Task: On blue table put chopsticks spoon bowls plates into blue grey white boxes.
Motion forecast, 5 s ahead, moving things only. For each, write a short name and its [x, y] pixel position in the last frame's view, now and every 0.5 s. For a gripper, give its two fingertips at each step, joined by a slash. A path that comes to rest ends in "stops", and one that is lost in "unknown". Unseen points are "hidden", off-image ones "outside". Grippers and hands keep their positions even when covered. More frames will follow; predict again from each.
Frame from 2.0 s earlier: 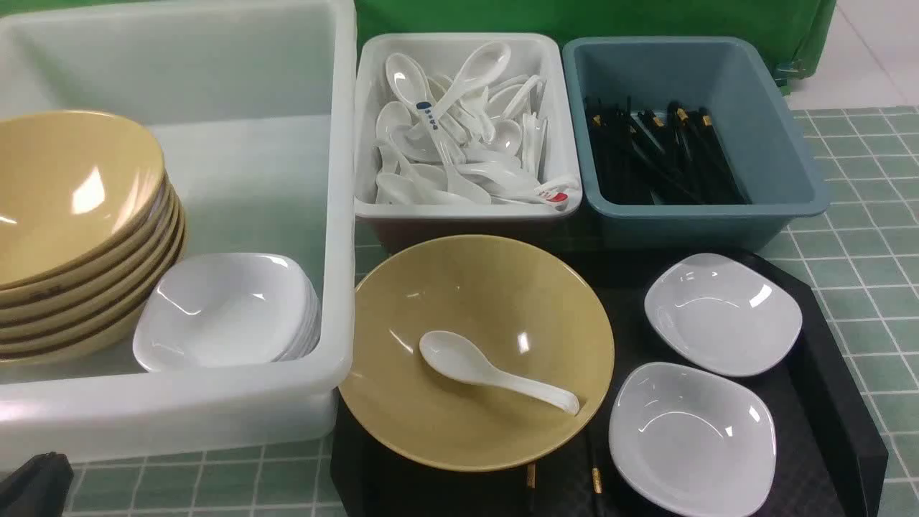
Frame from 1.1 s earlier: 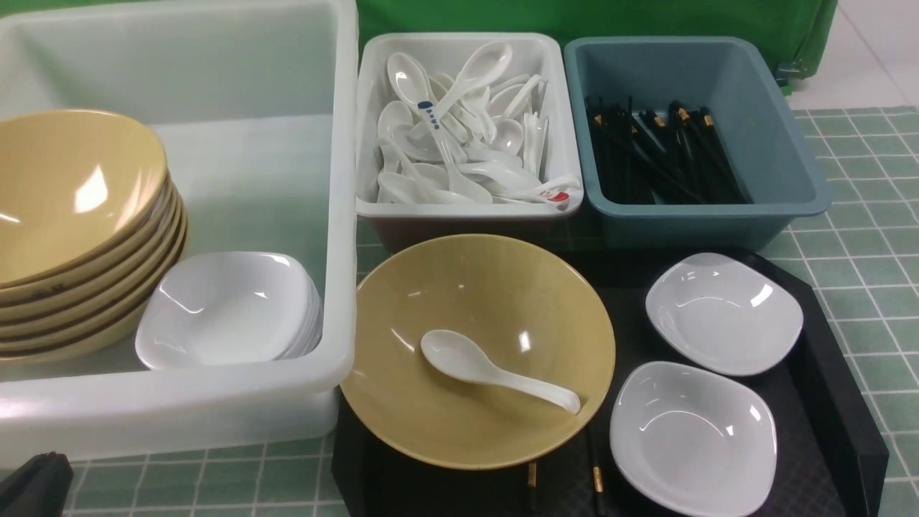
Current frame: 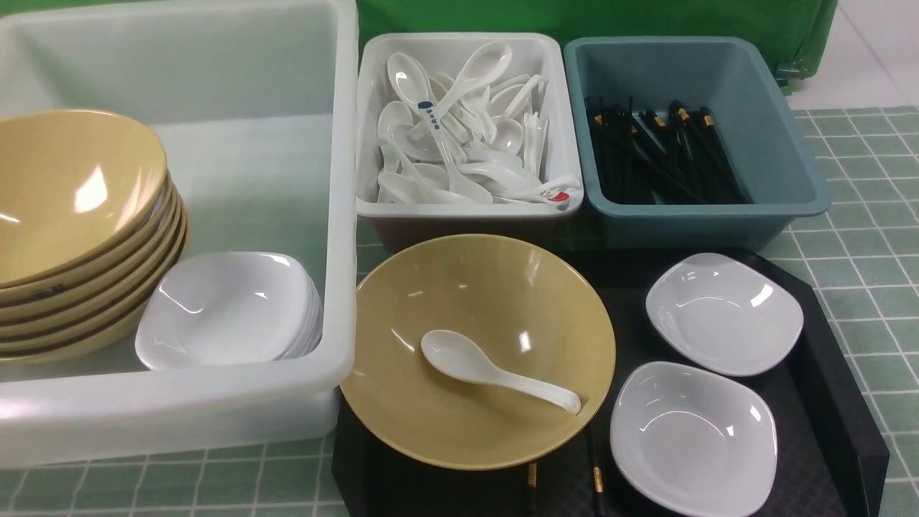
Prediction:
white soup spoon: [491, 371] [491, 371] [491, 371] [491, 371] [496, 369] [499, 367] [486, 364] [474, 362] [504, 227] [535, 92] [514, 162]
robot's left gripper: outside outside outside [428, 293]/[432, 296] [499, 375]/[507, 423] [507, 382]/[507, 383] [548, 121]/[548, 121] [491, 278]/[508, 294] [502, 336]/[509, 344] [564, 88]/[571, 96] [492, 143]/[524, 156]
robot's right gripper: outside outside outside [852, 452]/[856, 449] [839, 437]/[844, 434] [839, 437]/[844, 434] [839, 436]/[844, 433] [839, 429]/[844, 427] stops

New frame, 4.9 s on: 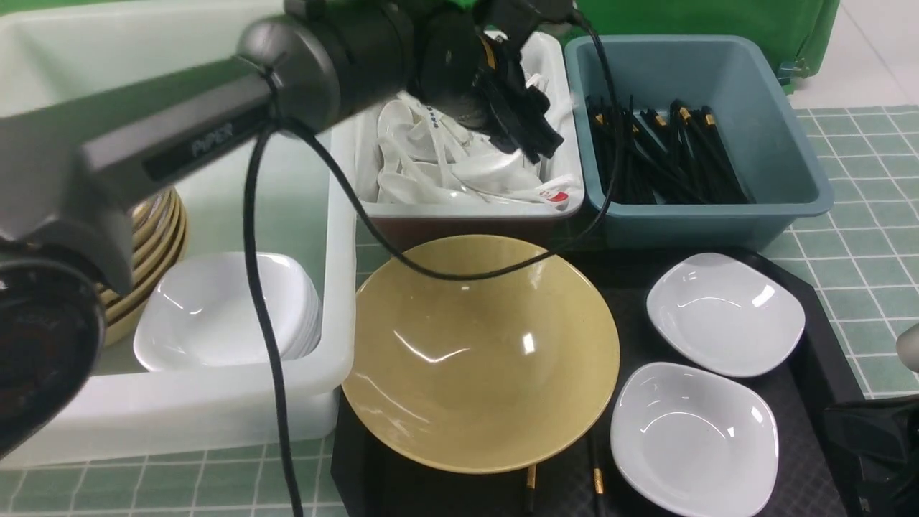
large tan bowl: [481, 353] [519, 368] [542, 377] [543, 377] [555, 361] [484, 249] [160, 56] [87, 136] [41, 186] stops
small white dish: [694, 439] [707, 445] [716, 448] [717, 448] [727, 450] [752, 452] stops
black chopstick with gold band: [533, 398] [570, 403] [592, 406] [594, 406] [606, 406] [633, 405] stops
black chopstick with gold band: [587, 399] [603, 401] [613, 402] [614, 402] [621, 402] [640, 402] stops
robot's left gripper: [506, 107]/[532, 126] [553, 378]/[554, 379] [606, 320]/[607, 321] [461, 238]/[512, 267] [483, 293]/[496, 301] [483, 154]/[484, 154] outside outside outside outside [37, 186]/[37, 186]
robot's right gripper: [835, 425]/[840, 422] [833, 425]/[838, 422] [833, 425]/[838, 422] [833, 426]/[838, 424] [833, 426]/[838, 424] [832, 428]/[838, 425] [831, 431]/[839, 427] [827, 431]/[836, 427] [826, 431]/[836, 426] [818, 436]/[828, 431] [815, 446]/[827, 441]

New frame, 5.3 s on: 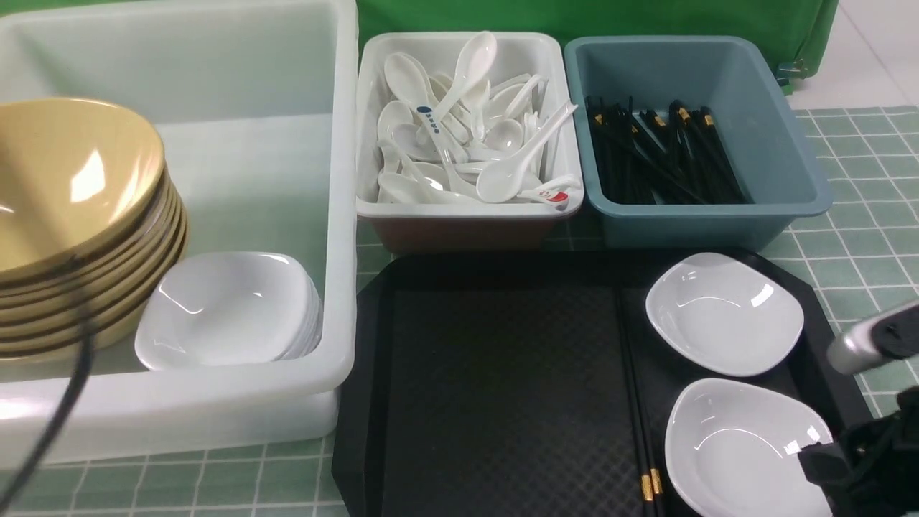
small white dish: [751, 454] [751, 454] [517, 341] [228, 198] [230, 285] [220, 303] stops
small white dish: [724, 314] [724, 314] [724, 314] [724, 314] [724, 314] [724, 316] [721, 329] [714, 346] [650, 305] [403, 136] [231, 272]
robot's right gripper: [810, 468]/[849, 450] [759, 438]/[811, 413] [787, 393]/[795, 389] [290, 152]/[299, 144] [233, 260]/[259, 222] [707, 325]/[723, 312] [684, 374]/[707, 360] [732, 320]/[778, 301] [756, 328]/[767, 324] [424, 94]/[431, 94] [269, 229]/[305, 216]

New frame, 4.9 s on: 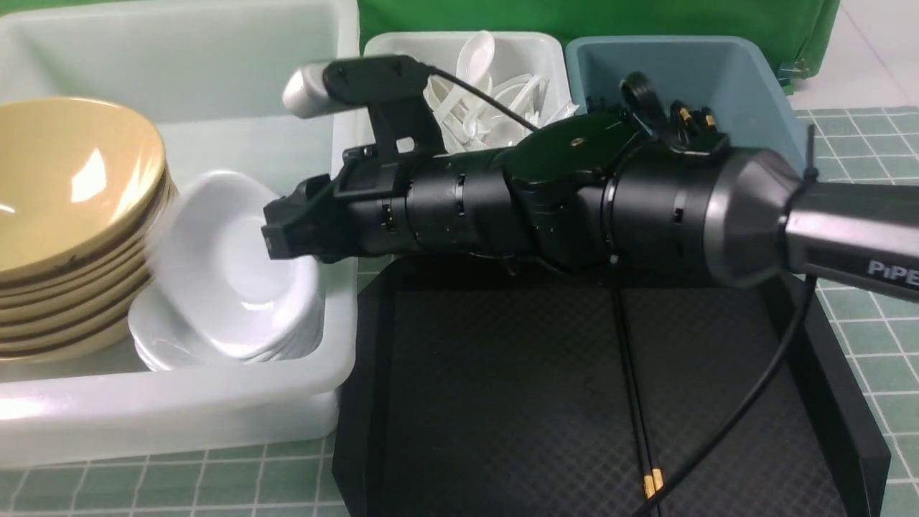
small white dish: [234, 264] [223, 293] [220, 300] stops
black chopstick with gold band: [633, 405] [633, 405] [625, 406] [611, 323] [658, 104] [672, 84] [665, 151] stops
black chopstick with gold band: [640, 402] [640, 402] [633, 405] [620, 322] [663, 104] [679, 85] [678, 152] stops
robot's right gripper: [268, 218]/[291, 211] [550, 374]/[582, 341] [632, 453]/[663, 431] [642, 406]/[655, 394] [677, 50]/[696, 42] [731, 151]/[757, 140] outside outside outside outside outside

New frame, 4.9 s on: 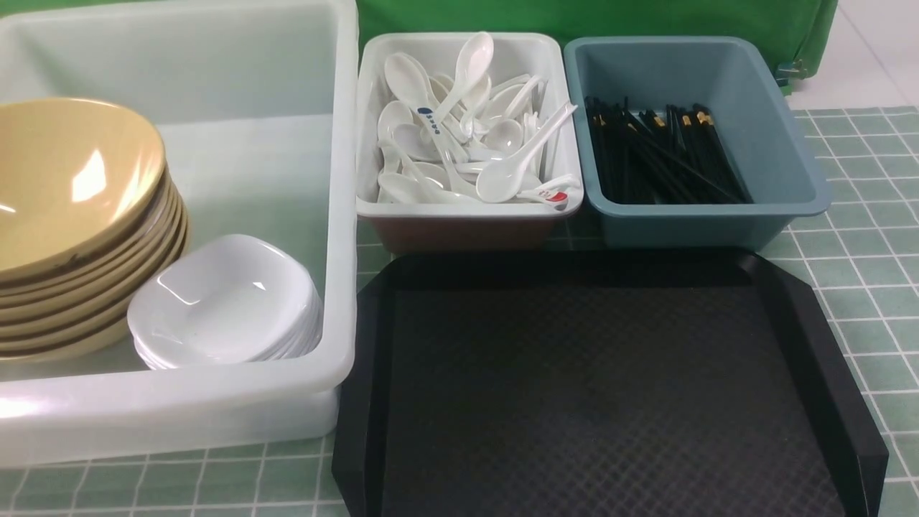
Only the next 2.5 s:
robot's left gripper: outside [45, 458]/[46, 458] [33, 469]/[34, 469] [53, 468]/[54, 468] stops

